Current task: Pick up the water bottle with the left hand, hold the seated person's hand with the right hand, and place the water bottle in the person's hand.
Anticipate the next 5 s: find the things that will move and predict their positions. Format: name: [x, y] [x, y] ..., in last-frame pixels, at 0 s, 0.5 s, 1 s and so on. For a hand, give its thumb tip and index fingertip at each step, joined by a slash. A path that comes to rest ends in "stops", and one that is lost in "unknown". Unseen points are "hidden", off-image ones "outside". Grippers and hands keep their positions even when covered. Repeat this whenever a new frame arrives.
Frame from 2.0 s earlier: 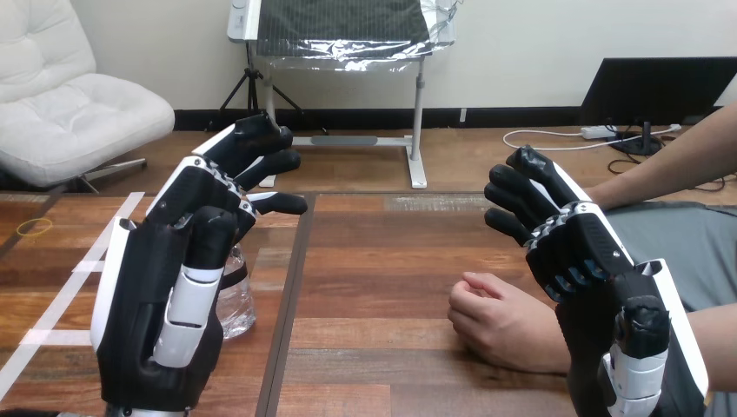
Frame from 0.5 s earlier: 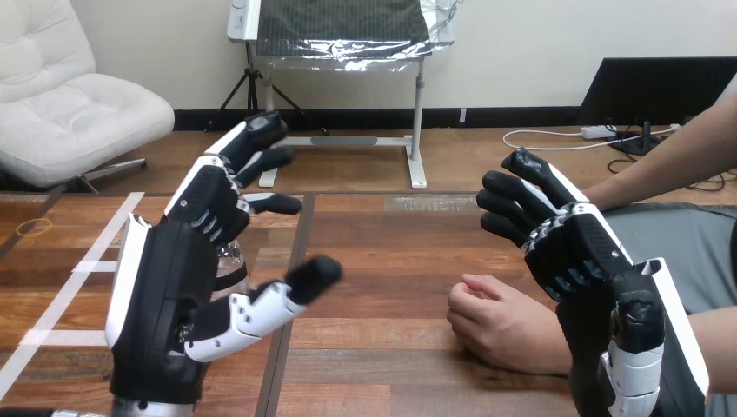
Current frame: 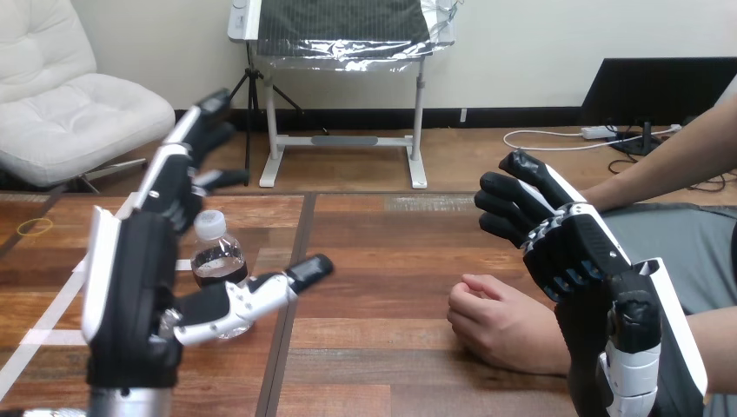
left robot hand: [329, 264]/[227, 93] [290, 244]/[177, 85] [257, 229]/[130, 80] [241, 216]/[107, 75] [241, 208]/[105, 76] [246, 204]/[114, 82] [250, 199]/[127, 90] [253, 196]/[131, 99] [256, 203]/[143, 116] [263, 219]/[158, 143] [267, 233]/[167, 163]

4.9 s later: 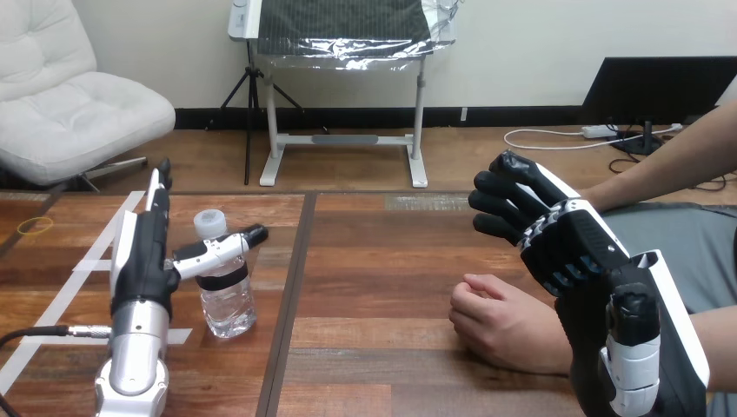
clear water bottle with black band: [222, 278] [222, 278] [222, 274] [217, 270] [213, 267] [213, 267] [213, 267] [212, 266] [211, 264] [210, 258] [208, 250]
left robot hand: [266, 232]/[166, 160] [269, 240]/[174, 175] [269, 244]/[175, 187] [270, 249]/[178, 197] [271, 254]/[180, 207] [273, 261]/[185, 217] [274, 262]/[189, 223] [272, 260]/[196, 228] [269, 258]/[204, 235] [266, 251]/[209, 233] [265, 242]/[212, 226]
right robot hand: [633, 288]/[499, 157] [639, 288]/[501, 155] [641, 288]/[501, 155] [645, 291]/[502, 155] [648, 293]/[503, 155] [648, 293]/[503, 156] [648, 293]/[502, 157] [647, 292]/[502, 158] [646, 292]/[502, 158] [639, 288]/[502, 159] [628, 283]/[501, 160]

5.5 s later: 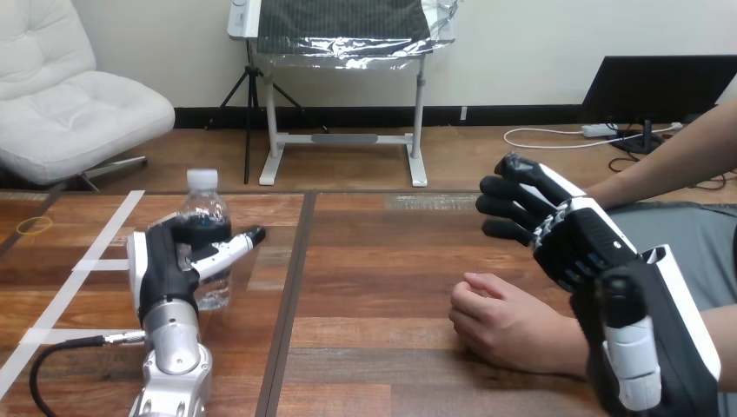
clear water bottle with black band: [206, 242] [203, 246] [200, 250] [205, 253] [212, 256] [221, 236] [223, 202] [226, 164] [222, 122] [210, 84] [204, 72]
left robot hand: [264, 233]/[214, 219] [263, 237]/[215, 221] [262, 242]/[215, 224] [269, 245]/[220, 226] [279, 248]/[227, 227] [290, 233]/[236, 204] [298, 204]/[240, 167] [309, 171]/[243, 127] [316, 133]/[240, 79] [318, 95]/[229, 33] [318, 80]/[224, 18]
right robot hand: [617, 278]/[501, 161] [568, 296]/[497, 192] [518, 315]/[493, 222] [516, 336]/[507, 238] [526, 357]/[526, 250] [549, 365]/[550, 262] [569, 366]/[568, 264] [574, 370]/[564, 270] [579, 373]/[562, 275] [581, 379]/[562, 285] [578, 388]/[561, 298]

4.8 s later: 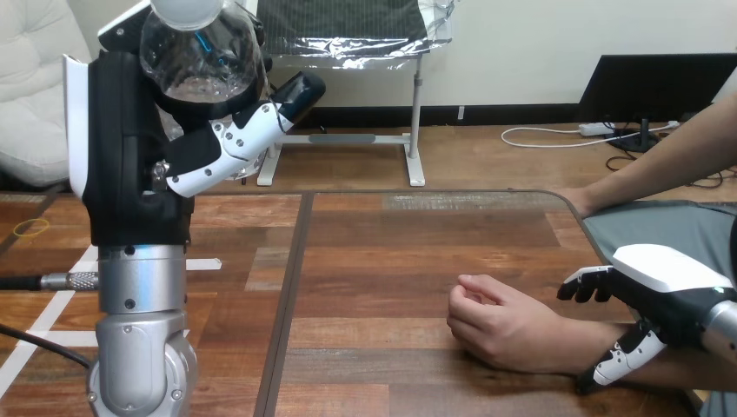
clear water bottle with black band: [205, 73] [203, 72] [199, 71] [187, 69] [177, 67] [171, 66] [169, 66] [167, 66] [167, 66] [172, 67] [180, 70]
left robot hand: [318, 81]/[225, 18] [317, 79]/[223, 18] [314, 78]/[219, 17] [303, 75]/[208, 15] [293, 72]/[198, 13] [289, 70]/[194, 12] [287, 69]/[192, 12] [286, 69]/[190, 12] [286, 69]/[190, 12] [287, 71]/[194, 14] [290, 74]/[201, 17]
right robot hand: [578, 387]/[560, 295] [579, 389]/[562, 302] [578, 389]/[565, 309] [574, 385]/[564, 311] [569, 380]/[562, 310] [565, 375]/[559, 308] [562, 370]/[557, 307] [561, 368]/[560, 307] stops

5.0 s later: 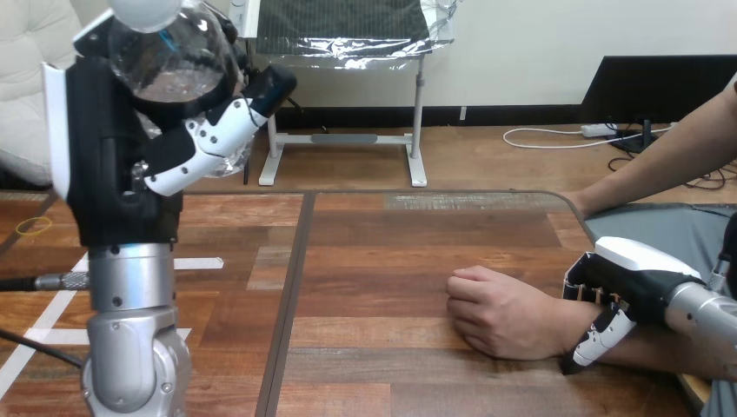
clear water bottle with black band: [180, 70] [189, 75] [211, 87] [224, 94] [234, 100] [248, 112] [262, 123] [284, 136] [318, 150] [353, 163] [374, 171]
left robot hand: [290, 74]/[201, 17] [297, 78]/[217, 25] [311, 94]/[240, 44] [319, 104]/[256, 57] [326, 108]/[266, 65] [332, 115]/[277, 79] [338, 121]/[288, 92] [354, 131]/[308, 105] [385, 146]/[341, 118] [416, 161]/[374, 131] [437, 169]/[397, 139]
right robot hand: [563, 370]/[564, 309] [561, 371]/[564, 306] [563, 355]/[563, 293] [559, 336]/[559, 272] [554, 321]/[555, 254] [551, 312]/[553, 245] [549, 304]/[551, 236] [542, 295]/[545, 228] [530, 288]/[533, 221] [518, 281]/[522, 214] [507, 275]/[512, 209]
person's hand: [454, 272]/[449, 285] [450, 270]/[441, 282] [447, 255]/[420, 276] [440, 233]/[402, 266] [431, 221]/[391, 262] [427, 213]/[387, 257] [422, 206]/[383, 252] [417, 202]/[377, 248] [413, 204]/[371, 247] [408, 206]/[364, 245] [407, 207]/[362, 245]

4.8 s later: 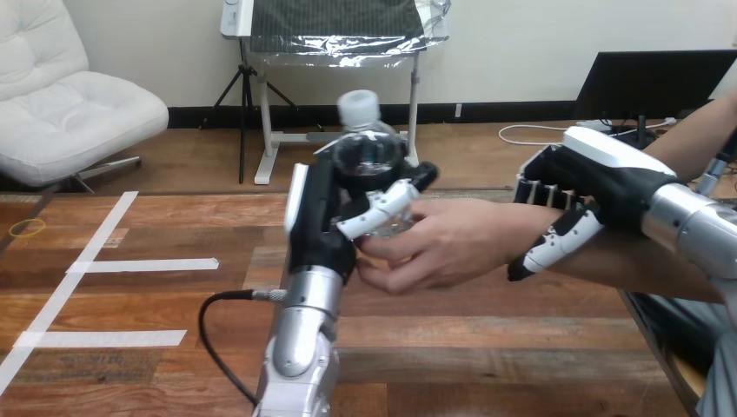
clear water bottle with black band: [373, 172] [376, 171] [375, 168] [375, 168] [375, 168] [379, 165] [387, 160] [391, 158] [395, 155] stops
left robot hand: [434, 169]/[394, 138] [442, 169]/[401, 141] [443, 167]/[402, 139] [444, 167]/[402, 139] [444, 167]/[404, 139] [446, 164]/[409, 135] [445, 155]/[415, 123] [433, 137]/[414, 101] [420, 120]/[410, 81] [404, 107]/[400, 64] [387, 94]/[390, 47]
right robot hand: [510, 276]/[515, 210] [502, 274]/[508, 208] [500, 273]/[506, 207] [500, 273]/[506, 207] [500, 273]/[506, 207] [502, 271]/[508, 205] [503, 267]/[509, 201] [498, 261]/[506, 197] [494, 253]/[503, 190] [493, 236]/[500, 175] [491, 220]/[496, 160]
person's hand: [405, 207]/[360, 244] [408, 205]/[363, 245] [409, 204]/[363, 244] [409, 204]/[364, 244] [409, 204]/[365, 244] [411, 203]/[368, 241] [416, 200]/[373, 235] [418, 198]/[375, 230] [421, 195]/[377, 225] stops

